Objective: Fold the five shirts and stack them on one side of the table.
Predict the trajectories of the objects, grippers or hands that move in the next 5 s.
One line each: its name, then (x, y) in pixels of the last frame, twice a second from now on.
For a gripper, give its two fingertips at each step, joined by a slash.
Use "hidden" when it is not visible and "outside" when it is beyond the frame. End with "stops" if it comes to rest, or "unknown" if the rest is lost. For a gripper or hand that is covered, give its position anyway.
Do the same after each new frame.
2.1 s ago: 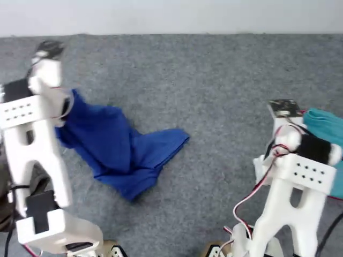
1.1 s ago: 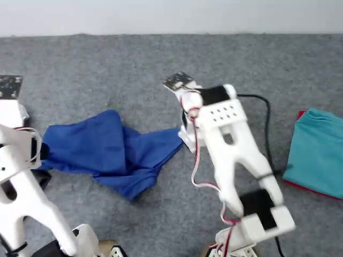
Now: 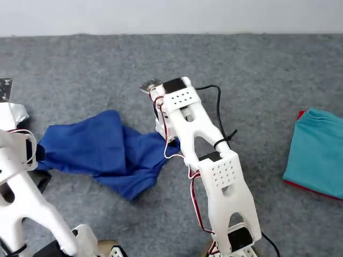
blue shirt: (111, 151) (114, 146) (137, 127) (146, 125) (142, 130) (137, 138) (138, 147) (135, 149) (133, 154) (128, 164) (126, 167)
left gripper: (32, 159)/(44, 157) (32, 159)/(44, 157) (49, 156)/(60, 153) (79, 155)/(90, 155) (86, 126)/(100, 125) (114, 109)/(131, 111) (142, 128)/(155, 130) (108, 138)/(115, 139) (68, 155)/(72, 155) (58, 182)/(68, 180) (58, 198)/(72, 199)
right gripper: (172, 143)/(178, 140) (178, 109)/(182, 107) (203, 75)/(206, 73) (205, 69)/(209, 67) (198, 79)/(202, 77) (186, 118)/(190, 116) (184, 140)/(187, 137) (184, 143)/(187, 140) (195, 142)/(198, 139) (208, 137)/(212, 134) (212, 129)/(215, 126)

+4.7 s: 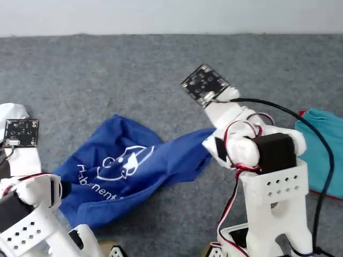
blue shirt: (126, 168) (126, 167) (126, 167) (127, 167) (130, 159) (135, 149) (135, 146) stops
left gripper: (57, 193)/(70, 191) (59, 201)/(73, 205) (61, 201)/(76, 203) (62, 201)/(80, 202) (69, 180)/(80, 181) (75, 149)/(80, 150) (74, 147)/(85, 151) (72, 146)/(90, 153) (78, 162)/(92, 170) (69, 169)/(85, 179) (68, 169)/(90, 183)
right gripper: (213, 134)/(217, 132) (211, 125)/(214, 122) (211, 124)/(214, 121) (210, 123)/(213, 120) (210, 122)/(213, 119) (210, 122)/(213, 119) (210, 122)/(213, 119) (210, 122)/(213, 119) (210, 122)/(213, 119) (210, 122)/(213, 119) (214, 119)/(218, 116)

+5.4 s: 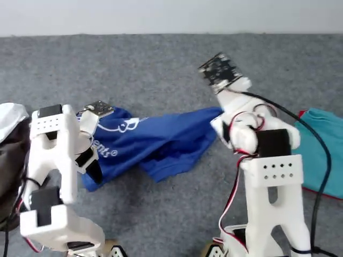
blue shirt: (137, 142) (142, 141) (142, 141) (143, 136) (148, 111) (139, 93) (156, 105) (169, 142) (158, 133) (155, 123) (153, 118)
left gripper: (76, 170)/(100, 184) (89, 174)/(109, 186) (98, 177)/(113, 187) (95, 164)/(98, 167) (58, 108)/(61, 110) (13, 69)/(17, 71) (0, 64)/(5, 65) (6, 108)/(12, 109) (65, 94)/(68, 97) (78, 81)/(81, 84) (76, 71)/(80, 73)
right gripper: (220, 114)/(223, 111) (224, 108)/(227, 106) (220, 109)/(223, 107) (223, 103)/(226, 101) (240, 70)/(244, 68) (273, 37)/(280, 35) (316, 17)/(324, 16) (326, 67)/(333, 66) (237, 52)/(242, 50) (218, 37)/(221, 35) (214, 39)/(218, 37)

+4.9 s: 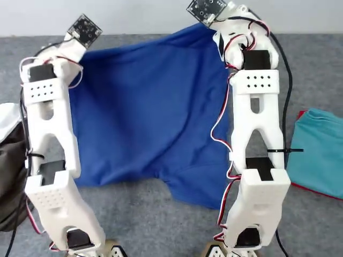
blue shirt: (153, 116) (153, 126) (154, 136) (153, 142) (151, 146) (151, 147) stops
left gripper: (77, 65)/(80, 68) (75, 92)/(79, 95) (74, 119)/(77, 122) (73, 130)/(76, 133) (71, 142)/(75, 144) (67, 149)/(71, 152) (55, 145)/(69, 151) (60, 123)/(75, 127) (66, 147)/(78, 151) (67, 159)/(78, 164) (88, 148)/(98, 153)
right gripper: (214, 33)/(218, 31) (214, 62)/(217, 60) (213, 91)/(217, 89) (211, 128)/(214, 127) (209, 150)/(213, 148) (204, 164)/(208, 162) (202, 165)/(211, 161) (195, 143)/(206, 137) (194, 155)/(205, 151) (195, 161)/(206, 157) (215, 148)/(227, 144)

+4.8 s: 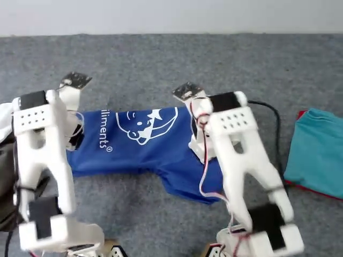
blue shirt: (148, 148) (148, 148) (148, 148) (147, 145) (145, 142) (143, 140) stops
left gripper: (65, 146)/(75, 149) (122, 150)/(133, 159) (182, 184)/(193, 194) (182, 170)/(190, 177) (183, 156)/(187, 160) (180, 141)/(184, 144) (175, 134)/(180, 138) (169, 141)/(175, 146) (163, 148)/(170, 155) (166, 143)/(173, 148) (167, 142)/(174, 147)
right gripper: (196, 150)/(207, 145) (244, 145)/(257, 141) (273, 150)/(287, 148) (278, 152)/(292, 150) (283, 154)/(297, 153) stops

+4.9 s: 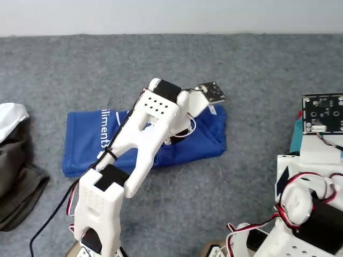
blue shirt: (143, 139) (143, 139) (143, 139) (143, 139) (142, 139) (142, 139) (144, 136) (159, 134) (176, 134) (184, 134) (185, 136)
left gripper: (169, 138)/(175, 143) (159, 148)/(167, 154) (133, 134)/(145, 139) (69, 135)/(93, 136) (65, 146)/(89, 146) (67, 145)/(88, 145) (84, 123)/(90, 124) (128, 119)/(132, 121) (180, 119)/(184, 122) (193, 111)/(201, 116) (175, 117)/(187, 124)

